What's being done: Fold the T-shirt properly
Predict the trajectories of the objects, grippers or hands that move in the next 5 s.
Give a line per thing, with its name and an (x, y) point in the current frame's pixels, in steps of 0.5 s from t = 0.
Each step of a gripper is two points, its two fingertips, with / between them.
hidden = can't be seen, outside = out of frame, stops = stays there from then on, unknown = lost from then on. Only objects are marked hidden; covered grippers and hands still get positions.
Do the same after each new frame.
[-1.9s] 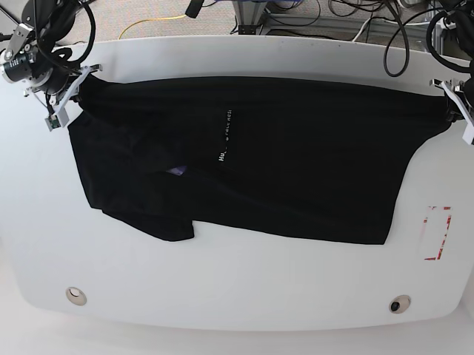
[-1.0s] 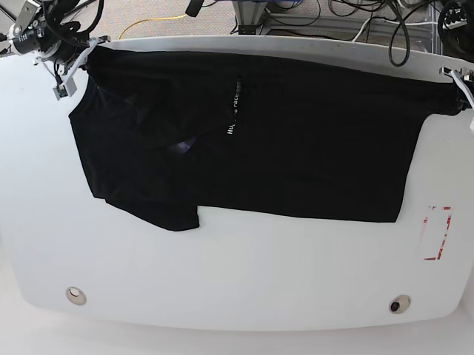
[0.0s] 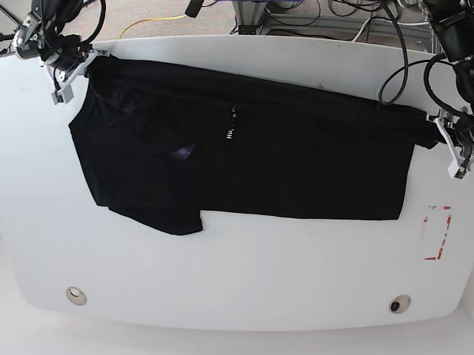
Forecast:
black T-shirt: (236, 147) (234, 148) (234, 149) (235, 149) (235, 149) (246, 144) (257, 139) (264, 136) stops
robot's left gripper: (446, 149)/(432, 143) (464, 175)/(445, 171) (462, 176)/(443, 172) (401, 181)/(381, 173) (393, 159)/(374, 151) (418, 134)/(399, 128) (425, 124)/(406, 118) stops
robot's right gripper: (94, 77)/(93, 77) (96, 85)/(65, 84) (100, 96)/(69, 97) (101, 97)/(70, 99) (105, 90)/(87, 92) (120, 69)/(110, 71) (137, 82)/(127, 87) (149, 65)/(139, 69) (111, 74)/(101, 77) (89, 86)/(78, 91) (125, 113)/(114, 118)

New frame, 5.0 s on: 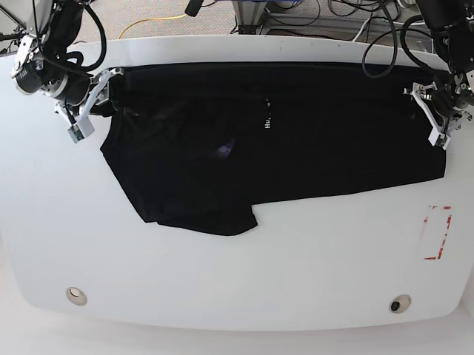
robot's left gripper: (429, 124)/(409, 117) (429, 124)/(409, 117) (429, 125)/(409, 118) (429, 125)/(409, 118) (426, 126)/(407, 119) (429, 126)/(409, 119) (432, 129)/(412, 120) (443, 165)/(421, 156) (458, 172)/(435, 164) (471, 167)/(449, 161) (471, 176)/(443, 176)
robot's right gripper: (125, 113)/(114, 118) (174, 125)/(143, 142) (193, 116)/(165, 131) (182, 124)/(182, 125) (180, 154)/(179, 154) (184, 163)/(171, 169) (149, 195)/(123, 205) (134, 214)/(111, 216) (156, 214)/(134, 215) (169, 215)/(159, 215) (168, 214)/(166, 214)

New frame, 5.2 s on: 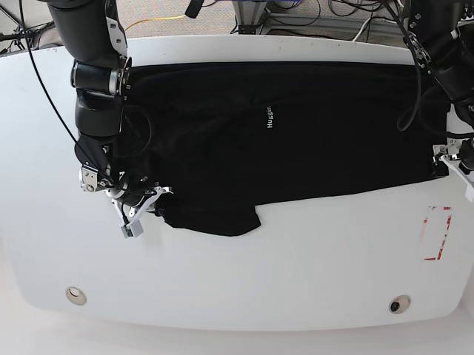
black T-shirt: (269, 136) (267, 136) (264, 137) (263, 137) (262, 137) (261, 142) (259, 137) (261, 124) (258, 111) (266, 109) (266, 109)
robot's left gripper: (462, 178)/(435, 180) (442, 182)/(416, 184) (447, 175)/(421, 178) (443, 179)/(416, 182) (420, 187)/(418, 187) (421, 198)/(419, 198) (420, 193)/(418, 193) (420, 182)/(418, 181) (420, 157)/(418, 157) (436, 151)/(416, 143) (456, 187)/(435, 180)
robot's right gripper: (168, 214)/(166, 214) (168, 214)/(166, 214) (158, 212)/(156, 213) (157, 210)/(155, 211) (157, 208)/(155, 208) (144, 218)/(142, 219) (110, 199)/(107, 200) (107, 159)/(104, 160) (98, 123)/(87, 126) (100, 108)/(76, 111) (162, 130)/(139, 138)

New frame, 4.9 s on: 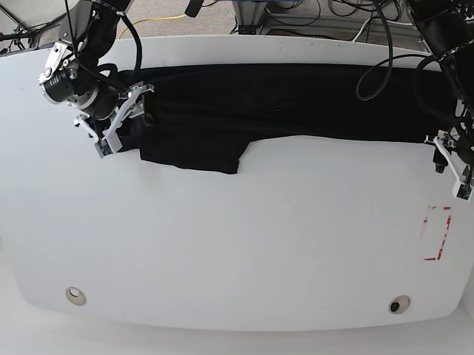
black T-shirt: (266, 109) (267, 109) (256, 128) (251, 136) (251, 136) (251, 136) (251, 136) (250, 136) (252, 136) (255, 136) (252, 132)
robot's left gripper: (459, 186)/(438, 178) (458, 133)/(438, 125) (432, 145)/(414, 138) (430, 164)/(411, 155) (439, 182)/(419, 177) (414, 180)/(395, 176) (419, 184)/(400, 181) (395, 186)/(383, 182) (408, 190)/(407, 190) (429, 181)/(428, 181) (438, 158)/(425, 152)
robot's right gripper: (154, 127)/(130, 136) (176, 126)/(173, 127) (163, 129)/(160, 129) (143, 139)/(140, 140) (143, 140)/(140, 141) (145, 140)/(142, 141) (145, 140)/(142, 141) stops

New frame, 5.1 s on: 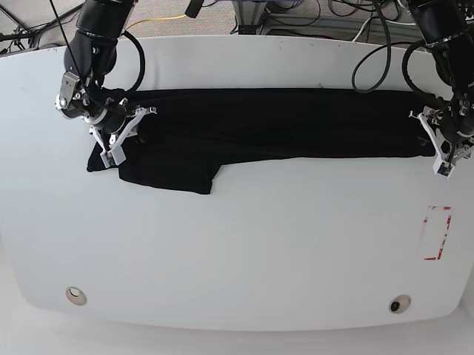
robot's left gripper: (440, 155)/(421, 147) (468, 168)/(445, 162) (426, 152)/(404, 147) (420, 146)/(400, 142) stops
robot's right gripper: (150, 141)/(147, 141) (150, 141)/(147, 141) (149, 140)/(146, 141) (127, 177)/(93, 182) (139, 185)/(114, 184) (154, 184)/(139, 183) (135, 194)/(134, 194) (130, 168)/(130, 168) (123, 147)/(122, 147) (113, 134)/(94, 135) (138, 138)/(116, 146)

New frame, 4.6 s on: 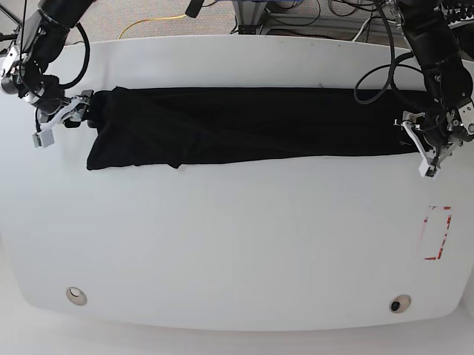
black T-shirt: (254, 124) (255, 126) (255, 128) (255, 131) (255, 132) (256, 131) (257, 130) (257, 129) (240, 132) (224, 135) (220, 137)
robot's left gripper: (418, 147)/(398, 141) (418, 148)/(398, 142) (418, 150)/(397, 143) (447, 162)/(423, 157) (435, 136)/(414, 136) (441, 128)/(420, 131) (426, 132)/(409, 133) (413, 131)/(410, 132) (363, 143)/(359, 140) (299, 157)/(296, 153) (289, 157)/(285, 153)
robot's right gripper: (101, 129)/(80, 129) (150, 137)/(131, 143) (157, 132)/(155, 132) (152, 138)/(151, 139) (158, 139)/(156, 139) stops

